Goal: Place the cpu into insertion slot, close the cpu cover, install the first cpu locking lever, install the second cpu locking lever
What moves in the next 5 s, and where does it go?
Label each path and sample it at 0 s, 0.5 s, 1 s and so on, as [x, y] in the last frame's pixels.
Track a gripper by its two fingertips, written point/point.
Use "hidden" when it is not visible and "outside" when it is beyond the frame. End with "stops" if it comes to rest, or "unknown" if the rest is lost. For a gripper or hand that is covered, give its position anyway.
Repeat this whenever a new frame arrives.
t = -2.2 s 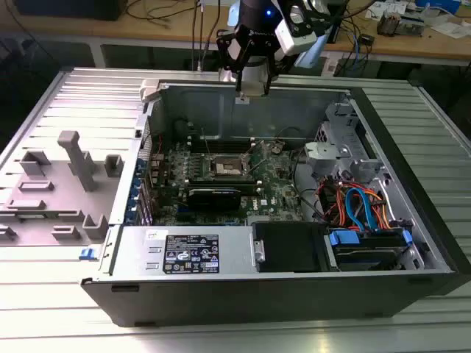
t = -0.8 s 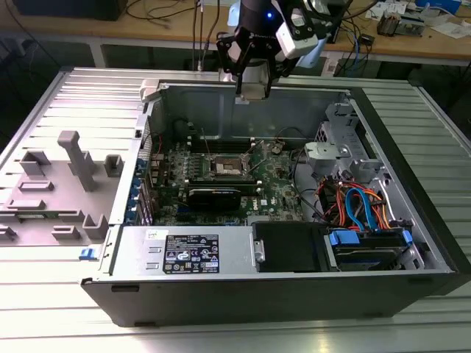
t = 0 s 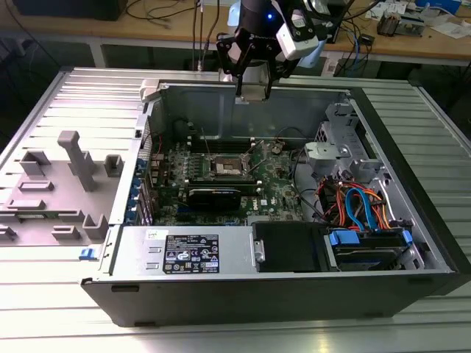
silver CPU chip: [253, 93] [253, 93] [253, 93] [254, 94] [254, 95] [254, 97] [254, 100] [254, 101] stops
gripper: [264, 94]/[240, 92] [264, 94]/[240, 92] [265, 94]/[240, 93] [265, 96]/[240, 94] [265, 96]/[240, 95] [266, 98]/[241, 96] [266, 101]/[241, 98] [266, 104]/[242, 101] stops

